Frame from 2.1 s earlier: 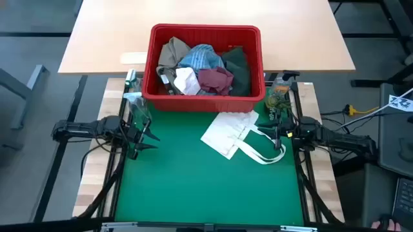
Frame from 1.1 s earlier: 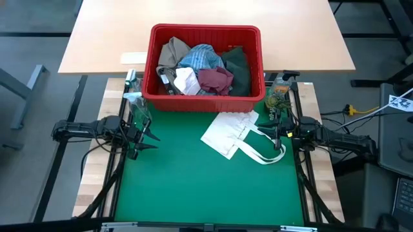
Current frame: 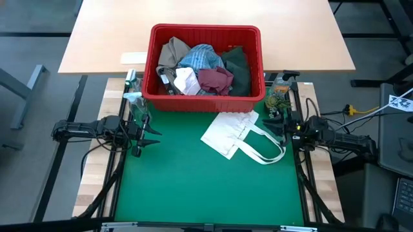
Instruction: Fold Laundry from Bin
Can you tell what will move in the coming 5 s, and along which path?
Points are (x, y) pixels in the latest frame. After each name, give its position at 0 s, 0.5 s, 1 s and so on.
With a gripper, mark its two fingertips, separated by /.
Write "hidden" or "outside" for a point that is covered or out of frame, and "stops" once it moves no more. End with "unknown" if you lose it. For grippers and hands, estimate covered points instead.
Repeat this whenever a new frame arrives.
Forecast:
robot's right gripper: (263, 128)/(262, 125) (263, 126)/(262, 123) (258, 124)/(257, 122) (249, 131)/(248, 128) (242, 129)/(240, 121) (216, 96)/(220, 86) (211, 81)/(215, 73) (212, 83)/(215, 75) (211, 85)/(211, 82) (211, 83)/(211, 82) (211, 83)/(212, 78)

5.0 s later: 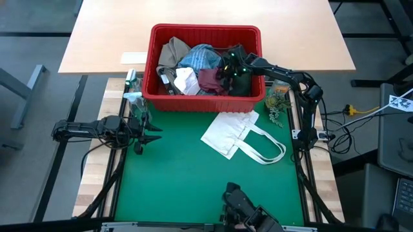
maroon cloth: (216, 81) (215, 81) (214, 81) (213, 80) (208, 76) (202, 81) (197, 95) (207, 121) (217, 146) (221, 166) (222, 172)
robot's left gripper: (163, 132)/(162, 138) (163, 132)/(162, 138) (163, 132)/(162, 138) (163, 132)/(162, 138) (162, 130)/(161, 136) (148, 106)/(148, 111) (149, 105)/(150, 111) (163, 108)/(163, 115) (187, 130)/(186, 137) (199, 143)/(197, 151) (208, 155)/(205, 163)
robot's right gripper: (211, 83)/(212, 78) (208, 86)/(209, 80) (209, 83)/(209, 82) (208, 77)/(208, 77) (203, 75)/(203, 75) (201, 84)/(201, 84) (199, 106)/(199, 106) (210, 132)/(210, 132) (219, 151)/(219, 151) (228, 174)/(228, 174) (230, 178)/(230, 178)

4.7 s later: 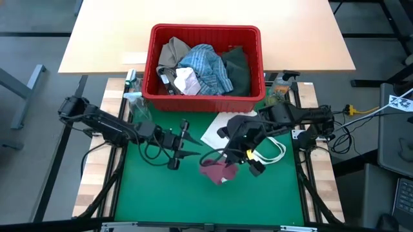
maroon cloth: (219, 171) (224, 173) (221, 173) (222, 172) (223, 170) (222, 169) (217, 171) (212, 172) (207, 175) (209, 178) (210, 180)
robot's left gripper: (203, 147)/(200, 155) (209, 160)/(206, 168) (206, 172)/(202, 179) (208, 168)/(205, 175) (209, 168)/(209, 169) (206, 168)/(206, 168) (203, 169)/(203, 169) (198, 173)/(198, 173) (195, 190)/(195, 190) (193, 196)/(193, 196) (191, 198)/(191, 198)
robot's right gripper: (230, 177)/(230, 177) (230, 178)/(230, 178) (230, 178)/(230, 178) (230, 178)/(230, 178) (232, 175)/(232, 175) (234, 178)/(234, 178) (229, 172)/(228, 169) (230, 175)/(226, 167) (221, 179)/(217, 171) (220, 181)/(215, 174) (226, 194)/(222, 188)

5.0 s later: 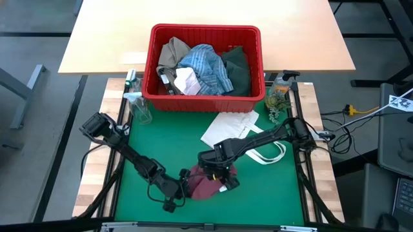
maroon cloth: (210, 180) (209, 182) (209, 183) (210, 182) (210, 182) (210, 183) (211, 183) (212, 184) (216, 188) stops
robot's left gripper: (191, 198)/(191, 198) (190, 200)/(190, 200) (190, 200)/(190, 200) (190, 200)/(190, 200) (189, 200)/(189, 200) (189, 200)/(189, 200) (190, 200)/(190, 200) (193, 197)/(193, 198) (202, 190)/(200, 196) (201, 182)/(201, 187) (200, 181)/(200, 186)
robot's right gripper: (226, 194)/(222, 188) (232, 201)/(228, 196) (217, 184)/(213, 179) (217, 184)/(214, 180) (216, 184)/(213, 180) (222, 190)/(219, 186) (231, 194)/(228, 189) (232, 200)/(232, 200) (245, 210)/(245, 210) stops

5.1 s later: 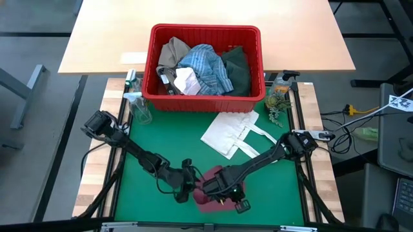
robot's left gripper: (201, 182)/(201, 186) (203, 184)/(202, 189) (201, 191)/(199, 197) (198, 199)/(195, 204) (198, 192)/(197, 197) (199, 185)/(199, 190) (202, 177)/(203, 181) (203, 179)/(203, 184) (205, 184)/(205, 189) (205, 188)/(205, 188) (202, 186)/(202, 186)
robot's right gripper: (247, 210)/(247, 210) (247, 208)/(247, 208) (246, 198)/(246, 198) (245, 188)/(245, 188) (247, 191)/(247, 191) (252, 202)/(252, 202) (250, 206)/(250, 206) stops

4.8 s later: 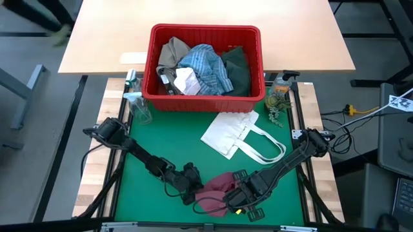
maroon cloth: (217, 193) (217, 193) (217, 193) (217, 193) (217, 194) (217, 193) (220, 191) (216, 188) (207, 183) (202, 182) (202, 190)
robot's left gripper: (203, 187)/(203, 187) (202, 187)/(202, 187) (205, 183)/(205, 190) (204, 185)/(204, 194) (203, 187)/(202, 196) (203, 188)/(202, 196) (206, 179)/(206, 183) (202, 179)/(202, 179) (188, 166)/(188, 166) (164, 160)/(164, 160) (164, 172)/(164, 172)
robot's right gripper: (250, 207)/(250, 207) (250, 207)/(250, 207) (250, 207)/(250, 207) (249, 207)/(249, 207) (249, 207)/(249, 207) (249, 207)/(249, 207) (249, 207)/(249, 207) (248, 207)/(248, 207) (242, 204)/(242, 204) (237, 210)/(237, 210) (243, 215)/(243, 215)

